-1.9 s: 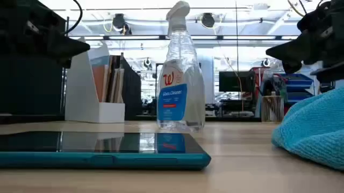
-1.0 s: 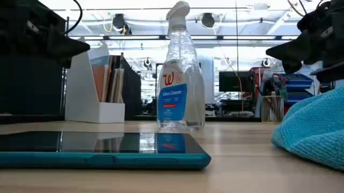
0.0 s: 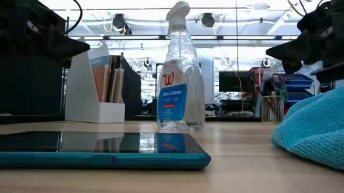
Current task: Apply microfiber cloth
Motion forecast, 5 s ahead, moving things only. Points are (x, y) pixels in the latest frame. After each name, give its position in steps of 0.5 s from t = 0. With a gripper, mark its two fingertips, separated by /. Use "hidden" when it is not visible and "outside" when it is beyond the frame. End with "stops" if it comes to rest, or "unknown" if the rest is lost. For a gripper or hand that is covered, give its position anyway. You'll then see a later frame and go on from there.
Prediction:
teal tablet: (99, 150) (99, 150) (99, 150) (99, 150) (99, 150) (96, 150) (91, 151) (89, 152) (89, 152) (89, 152) (93, 132)
left gripper: (89, 47)/(88, 48) (89, 47)/(88, 48) (89, 47)/(88, 48) (90, 47)/(88, 48) (90, 47)/(89, 49) (69, 63)/(65, 63) (42, 83)/(36, 81) (11, 113)/(4, 107) (0, 129)/(0, 118) (0, 138)/(0, 129) (1, 135)/(0, 131)
right gripper: (266, 51)/(268, 53) (266, 51)/(268, 53) (264, 40)/(266, 42) (242, 7)/(249, 8) (206, 0)/(214, 10) (180, 37)/(201, 59) (156, 83)/(194, 117) (142, 111)/(189, 152) (142, 112)/(189, 151) (142, 112)/(189, 151) (133, 98)/(170, 126)

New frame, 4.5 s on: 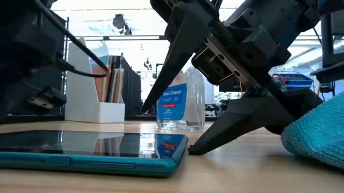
teal tablet: (89, 152) (93, 132) (98, 112) (102, 92) (157, 82) (212, 72) (255, 64) (246, 71) (237, 77) (232, 79) (232, 77)
glass cleaner spray bottle: (181, 75) (181, 75) (181, 75) (181, 75) (181, 75) (181, 75) (179, 75) (169, 73) (160, 71) (158, 71) (161, 71)
blue microfiber cloth: (322, 132) (316, 133) (310, 134) (304, 135) stops
left gripper: (0, 138)/(0, 129) (1, 135)/(0, 131) (2, 131)/(0, 133) (3, 128)/(0, 135) (52, 100)/(49, 108) (101, 73)/(98, 81) (138, 53)/(135, 62) (130, 63)/(127, 73) (122, 73)/(119, 85) (126, 48)/(122, 72) (144, 76)/(137, 93)
right gripper: (142, 112)/(189, 151) (133, 98)/(170, 126) (123, 84)/(151, 101) (114, 70)/(132, 76) (163, 62)/(176, 67) (213, 54)/(220, 58) (251, 49)/(255, 51) (245, 55)/(248, 56) (238, 62)/(241, 61) (235, 62)/(238, 62) (226, 67)/(229, 65)

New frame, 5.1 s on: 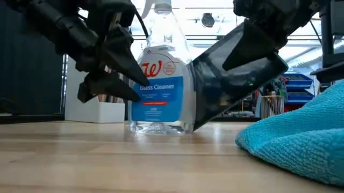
teal tablet: (232, 77) (235, 75) (238, 74) (240, 72) (222, 43) (192, 34) (185, 35) (185, 35) (185, 34) stops
glass cleaner spray bottle: (162, 71) (156, 70) (149, 69) (142, 69) (141, 69) (141, 69) (141, 69) (144, 69) (147, 69) (157, 69) (170, 70)
left gripper: (148, 84)/(140, 100) (145, 86)/(136, 104) (142, 89)/(133, 109) (139, 91)/(129, 114) (123, 68)/(116, 81) (126, 13)/(123, 34) (135, 0)/(133, 11) (143, 0)/(141, 7) (151, 0)/(147, 9) (165, 0)/(159, 10) (171, 0)/(168, 18)
right gripper: (224, 68)/(227, 65) (228, 65)/(231, 63) (233, 63)/(235, 60) (238, 60)/(240, 58) (231, 30)/(233, 28) (196, 28)/(198, 27) (187, 31)/(189, 30) (187, 31)/(189, 31) (187, 30)/(189, 30) (187, 27)/(189, 27) (188, 27)/(190, 27)

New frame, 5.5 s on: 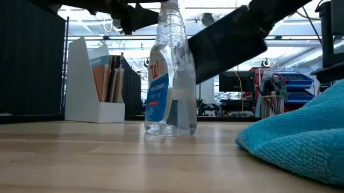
teal tablet: (221, 45) (236, 26) (235, 21) (237, 18) (241, 20) (232, 22) (233, 22) (233, 22) (232, 20) (229, 22) (233, 23)
glass cleaner spray bottle: (170, 70) (171, 70) (171, 70) (171, 69) (170, 69) (168, 69) (168, 69) (168, 69) (167, 69) (163, 69) (164, 71)
left gripper: (171, 0)/(168, 18) (171, 0)/(168, 18) (171, 0)/(168, 17) (170, 0)/(167, 16) (169, 0)/(166, 15) (168, 0)/(164, 15) (168, 0)/(164, 15) (168, 0)/(164, 16) (164, 0)/(162, 19) (168, 0)/(161, 23) (177, 0)/(163, 25)
right gripper: (226, 35)/(228, 35) (242, 11)/(244, 12) (241, 5)/(243, 6) (243, 3)/(245, 4) (247, 4)/(249, 5) (238, 5)/(240, 6) (239, 5)/(241, 6) (239, 5)/(241, 6) (237, 4)/(239, 5) (235, 5)/(238, 6) (240, 6)/(242, 8)

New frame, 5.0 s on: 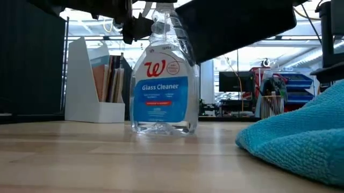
teal tablet: (233, 23) (243, 50) (243, 67) (242, 71) (236, 67) (228, 54) (222, 39) (219, 37) (224, 37) (228, 22) (223, 14)
glass cleaner spray bottle: (164, 71) (162, 71) (163, 71) (156, 71) (159, 70) (171, 69) (153, 69) (132, 68) (134, 68) (134, 68) (137, 68)
left gripper: (177, 0)/(163, 25) (160, 28)/(149, 49) (147, 54)/(139, 71) (143, 66)/(134, 78) (142, 64)/(133, 78) (149, 70)/(139, 79) (144, 67)/(134, 76) (132, 54)/(124, 65) (131, 32)/(123, 44) (137, 5)/(132, 16) (146, 0)/(142, 13)
right gripper: (240, 6)/(242, 8) (254, 35)/(256, 35) (257, 50)/(259, 50) (258, 50)/(260, 50) (251, 47)/(253, 47) (235, 39)/(238, 39) (220, 30)/(223, 29) (220, 27)/(223, 26) (230, 24)/(232, 23) (231, 6)/(233, 5) (227, 0)/(229, 0)

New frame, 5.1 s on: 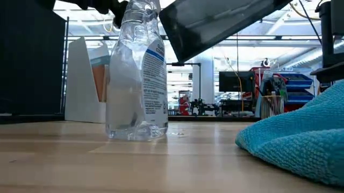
teal tablet: (221, 13) (220, 6) (222, 10) (223, 14) (213, 17) (203, 14) (195, 11) (193, 11) (203, 15) (226, 25) (250, 35)
glass cleaner spray bottle: (138, 68) (144, 68) (147, 68) (150, 69) (157, 69) (158, 69) (159, 69) (159, 69) (157, 69) (149, 71) (141, 72)
left gripper: (148, 0)/(144, 14) (154, 0)/(149, 15) (157, 0)/(151, 17) (160, 0)/(153, 20) (165, 4)/(156, 25) (165, 1)/(158, 19) (166, 0)/(159, 17) (165, 0)/(160, 16) (165, 0)/(160, 16) outside outside
right gripper: (226, 0)/(228, 0) outside outside (227, 0)/(229, 0) (216, 4)/(218, 4) (206, 2)/(208, 2) (198, 0)/(200, 0) (197, 0)/(199, 0) (206, 2)/(208, 2) (230, 9)/(232, 8) (253, 15)/(256, 14)

